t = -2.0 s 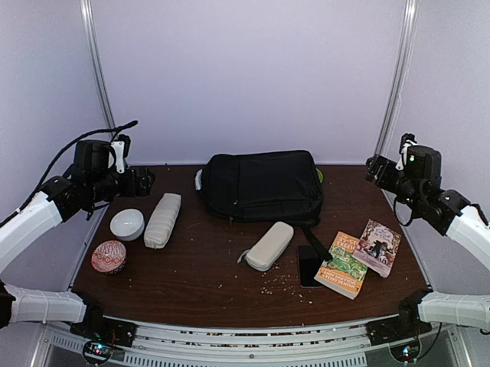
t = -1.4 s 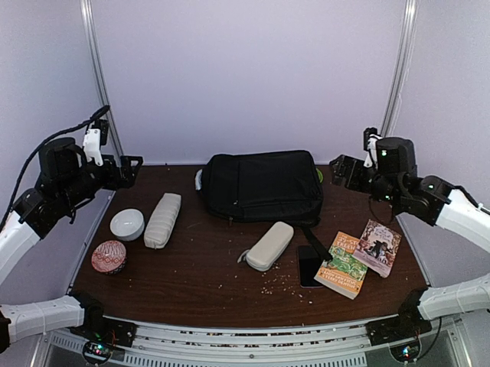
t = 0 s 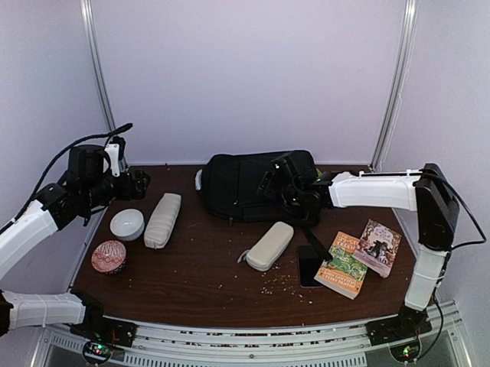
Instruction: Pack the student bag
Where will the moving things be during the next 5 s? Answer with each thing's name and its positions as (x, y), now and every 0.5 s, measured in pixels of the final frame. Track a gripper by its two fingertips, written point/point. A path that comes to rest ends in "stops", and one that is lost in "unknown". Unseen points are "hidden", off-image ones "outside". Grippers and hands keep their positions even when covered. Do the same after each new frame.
black backpack: (261, 187) (261, 187) (261, 187) (260, 184) (260, 183) (264, 190) (271, 207) (273, 209) (274, 209) (275, 209) (278, 208)
left gripper: (149, 180)/(142, 174) (150, 180)/(143, 174) (151, 180)/(144, 174) (151, 180)/(144, 174) (152, 182)/(145, 176) (157, 183)/(150, 177) (190, 211)/(187, 203) (206, 219)/(204, 212) (213, 219)/(211, 212) (219, 219)/(218, 212) (219, 215)/(218, 209)
right gripper: (259, 192)/(267, 177) (252, 215)/(257, 202) (260, 210)/(260, 200) (262, 208)/(263, 203) (262, 204)/(263, 199) (280, 196)/(281, 191) (303, 230)/(305, 225) (315, 226)/(317, 221) (327, 215)/(329, 210) (340, 204)/(341, 199) (346, 200)/(348, 195)

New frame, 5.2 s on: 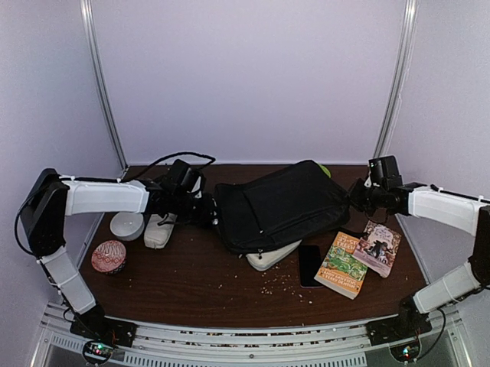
black backpack: (279, 208) (292, 203) (292, 218) (291, 216) (288, 213) stops
left gripper: (218, 213)/(217, 207) (225, 203)/(224, 198) (229, 213)/(228, 207) (231, 207)/(230, 201) (236, 206)/(235, 200) (241, 236)/(241, 226) (252, 249)/(251, 239) (264, 256)/(262, 248) (269, 258)/(267, 251) stops
right gripper: (348, 199)/(349, 194) (364, 202)/(365, 198) (349, 217)/(353, 209) (325, 224)/(332, 209) (315, 232)/(322, 220) (315, 230)/(322, 218) (321, 229)/(326, 217) (327, 229)/(331, 216) (331, 229)/(334, 217) (334, 230)/(337, 218) (336, 231)/(338, 218)

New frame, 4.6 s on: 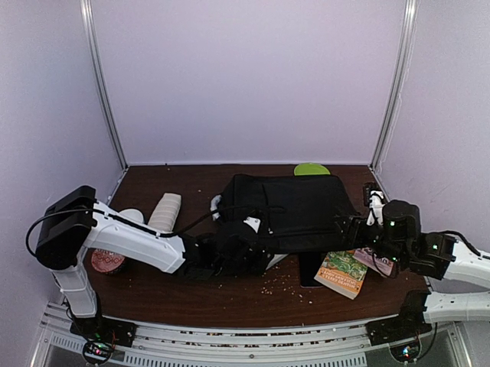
black backpack: (286, 213) (286, 213) (286, 213) (286, 213) (286, 213) (286, 213) (286, 213) (286, 213) (286, 214) (290, 215) (298, 217)
left gripper: (273, 258)/(270, 252) (271, 258)/(269, 253) (270, 258)/(268, 253) (269, 258)/(268, 253) (269, 257)/(267, 253) (268, 256)/(266, 252) (266, 255)/(265, 252) (266, 255)/(264, 251) (265, 255)/(263, 251) (263, 255)/(262, 251) (260, 260)/(260, 253)
right gripper: (335, 230)/(338, 218) (336, 231)/(338, 218) (337, 232)/(338, 219) (338, 232)/(339, 220) (338, 233)/(340, 221) (325, 244)/(330, 232) (310, 252)/(319, 242) (305, 250)/(312, 242) (304, 249)/(308, 244) (311, 250)/(314, 246) (323, 251)/(326, 246)

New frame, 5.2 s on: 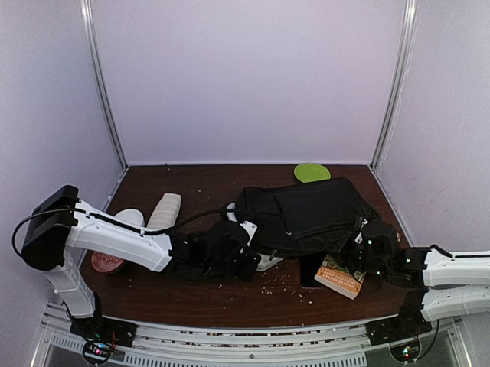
black backpack: (305, 218) (309, 219) (309, 219) (309, 219) (309, 219) (309, 219) (309, 219) (313, 219) (312, 219) (308, 218) (295, 204)
left gripper: (256, 271)/(260, 258) (265, 277)/(270, 265) (273, 273)/(278, 260) (276, 267)/(280, 256) (279, 264)/(282, 256) (278, 261)/(281, 255) (278, 258)/(279, 254) (274, 254)/(275, 250) (265, 252)/(266, 248) (255, 251)/(256, 247) (236, 246)/(238, 242)
right gripper: (329, 251)/(332, 246) (335, 251)/(338, 246) (335, 251)/(338, 246) (335, 251)/(338, 246) (335, 251)/(338, 246) (335, 251)/(338, 246) (335, 251)/(338, 246) (339, 250)/(342, 245) (337, 246)/(340, 242) (330, 238)/(333, 234) (300, 196)/(303, 192)

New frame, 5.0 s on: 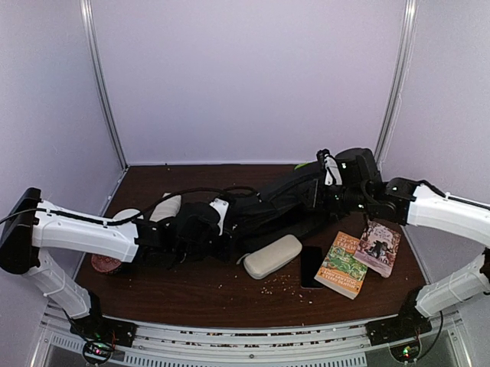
black backpack: (295, 203) (283, 205) (274, 207) (274, 207) (273, 208) (275, 209) (278, 212) (283, 213) stops
beige zippered hard case: (273, 256) (273, 257) (274, 257) (274, 257) (274, 257) (273, 258) (275, 258) (282, 261) stops
left gripper: (236, 246)/(237, 242) (246, 249)/(248, 245) (255, 252)/(256, 247) (255, 252)/(256, 247) (253, 253)/(255, 248) (246, 255)/(248, 251) (234, 248)/(236, 243) (228, 242)/(230, 237) (230, 242)/(232, 237) stops
right gripper: (300, 196)/(302, 191) (297, 218)/(301, 211) (292, 236)/(297, 228) (277, 239)/(282, 232) (279, 242)/(282, 237) (285, 243)/(288, 238) (297, 241)/(300, 236) (312, 238)/(315, 233) (291, 241)/(295, 233) (269, 244)/(273, 234) (256, 247)/(260, 236)

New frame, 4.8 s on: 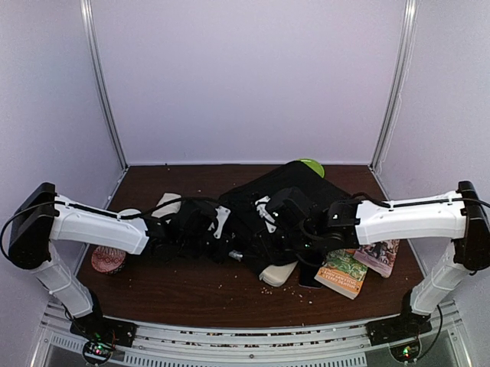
black backpack: (285, 216) (285, 216) (285, 216) (285, 216) (287, 217) (290, 221) (290, 224) (295, 226) stops
beige zippered hard case: (283, 262) (283, 262) (283, 262) (283, 262) (287, 263) (296, 265) (302, 267) (304, 267) stops
left gripper: (234, 242)/(235, 238) (234, 242)/(235, 238) (234, 242)/(235, 238) (234, 243)/(235, 238) (236, 243)/(238, 238) (230, 232)/(231, 228) (228, 225)/(229, 221) (233, 221)/(234, 216) (235, 224)/(237, 219) (224, 216)/(231, 208) (244, 209)/(248, 199)
right gripper: (254, 246)/(258, 235) (259, 250)/(263, 240) (265, 253)/(268, 244) (266, 257)/(268, 249) (272, 258)/(274, 252) (295, 260)/(297, 255) (309, 262)/(311, 257) (313, 264)/(316, 258) (316, 265)/(318, 259) (313, 268)/(315, 257) (341, 226)/(350, 210)

